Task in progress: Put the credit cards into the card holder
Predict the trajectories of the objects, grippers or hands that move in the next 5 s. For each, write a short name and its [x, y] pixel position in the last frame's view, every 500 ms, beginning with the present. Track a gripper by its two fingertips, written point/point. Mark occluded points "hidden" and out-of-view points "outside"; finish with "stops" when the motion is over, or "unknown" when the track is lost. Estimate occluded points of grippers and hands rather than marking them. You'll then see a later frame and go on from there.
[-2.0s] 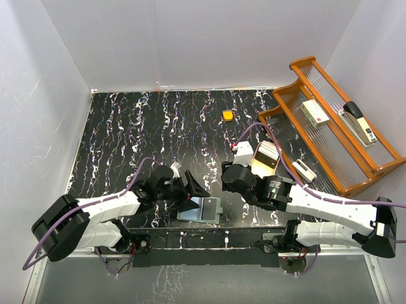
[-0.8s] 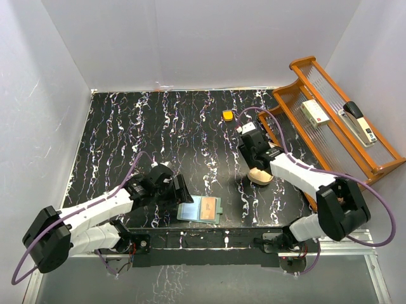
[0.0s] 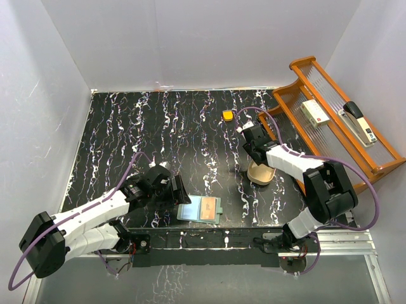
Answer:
black credit card: hidden hidden hidden hidden hidden [253, 157] [236, 165] [221, 184] [209, 203] [209, 206] [208, 206]
robot's left gripper: [174, 206]/[190, 201] [174, 206]/[190, 201] [174, 206]/[190, 201] [173, 208]/[189, 202] [172, 211]/[187, 206] [175, 212]/[187, 208] [178, 212]/[187, 209] [183, 213]/[190, 209] [184, 213]/[189, 210] [184, 214]/[186, 213] [183, 215]/[184, 214]
robot's right gripper: [264, 157]/[274, 150] [265, 156]/[271, 151] [265, 154]/[269, 151] [265, 153]/[268, 151] [265, 154]/[266, 154] [256, 147]/[257, 147] [238, 159]/[239, 159] [220, 182]/[221, 183] [212, 200]/[213, 200] stops

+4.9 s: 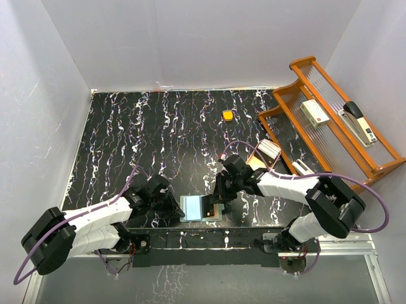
black credit card: [208, 206] [206, 206] [205, 206] [205, 207] [204, 208] [204, 208] [203, 208] [202, 207] [201, 207] stops
robot's right gripper: [211, 202]/[212, 202] [209, 200]/[210, 200] [207, 201]/[208, 201] [208, 203]/[209, 203] [207, 204]/[209, 204] [207, 204]/[208, 204] [205, 203]/[206, 203] [205, 203]/[206, 203] [205, 202]/[206, 203] [202, 205]/[204, 206] [203, 203]/[208, 205]

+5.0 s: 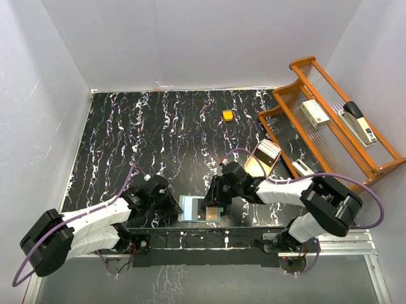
black credit card: [199, 209] [196, 209] [195, 208] [194, 208] [192, 208] [192, 208] [189, 209] stops
robot's left gripper: [181, 211]/[182, 211] [180, 211]/[181, 211] [181, 211]/[182, 211] [181, 211]/[182, 211] [181, 211]/[182, 211] [181, 211]/[182, 211] [173, 211]/[183, 206] [168, 203]/[188, 196] [164, 201]/[184, 197] stops
robot's right gripper: [203, 203]/[208, 205] [198, 205]/[204, 206] [196, 205]/[202, 207] [197, 205]/[203, 206] [196, 206]/[199, 207] [194, 206]/[199, 207] [198, 198]/[205, 198] [219, 161]/[229, 159] [255, 150]/[266, 146] [259, 148]/[270, 143] [260, 154]/[271, 148]

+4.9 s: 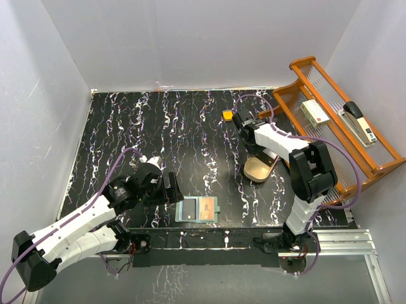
black credit card: [264, 158] [264, 158] [264, 158] [264, 158] [262, 157] [254, 160] [233, 171] [217, 180] [214, 184] stops
robot's left gripper: [161, 201]/[183, 197] [161, 200]/[182, 197] [162, 200]/[183, 196] [162, 201]/[183, 197] [163, 201]/[184, 197] [169, 200]/[188, 195] [183, 197]/[199, 190] [195, 186]/[205, 181] [204, 181]/[209, 177] [198, 178]/[206, 169] [205, 175]/[209, 170]
robot's right gripper: [260, 153]/[271, 147] [263, 154]/[271, 149] [263, 153]/[269, 150] [264, 152]/[268, 149] [263, 153]/[264, 153] [256, 152]/[258, 151] [235, 167]/[236, 167] [220, 176]/[220, 176] [219, 180]/[219, 180] [219, 181]/[219, 181] [218, 178]/[218, 178]

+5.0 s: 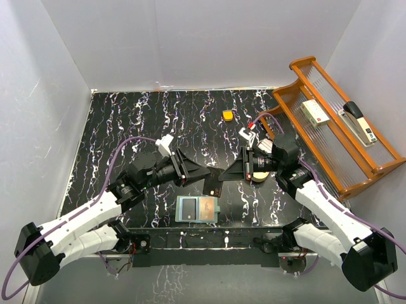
black credit card: [213, 182] [211, 184] [213, 187] [213, 188] [213, 189] [213, 188] [203, 195] [193, 202] [193, 207] [193, 211] [194, 211]
black credit card: hidden hidden hidden hidden [213, 189] [213, 188] [217, 191] [222, 196] [221, 197] [219, 199] [220, 202]
robot's left gripper: [206, 175]/[210, 170] [208, 175]/[208, 175] [207, 177]/[207, 176] [207, 176]/[207, 176] [206, 177]/[206, 177] [208, 176]/[208, 176] [194, 177]/[195, 176] [189, 193]/[190, 192] [192, 197]/[193, 197] [191, 201]/[191, 201] [191, 202]/[192, 202]
robot's right gripper: [218, 177]/[218, 177] [216, 179]/[216, 179] [218, 183]/[218, 183] [219, 184]/[219, 184] [219, 185]/[219, 185] [219, 184]/[219, 184] [220, 189]/[221, 189] [225, 192]/[226, 193] [224, 192]/[225, 192] [222, 194]/[223, 195] [223, 198]/[224, 198]

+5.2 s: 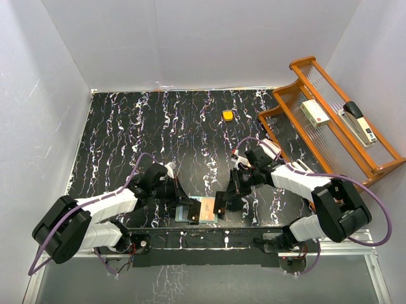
light green card holder: [197, 210] [197, 210] [198, 209] [198, 209] [199, 209] [202, 208] [203, 208] stops
black credit card: [188, 209] [189, 209] [189, 209] [190, 208] [191, 207] [194, 207] [195, 206] stops
black credit card: [194, 212] [194, 211] [195, 209] [195, 208] [196, 206] [199, 206] [200, 206] [201, 206] [201, 207] [203, 207] [204, 206]
robot's left gripper: [191, 202]/[192, 202] [190, 203]/[191, 203] [192, 200]/[192, 200] [191, 198]/[192, 198] [191, 197]/[191, 197] [195, 197]/[196, 197] [195, 198]/[195, 197] [197, 197]/[197, 197] [196, 199]/[197, 199] [200, 198]/[201, 198] [203, 197]/[203, 197]

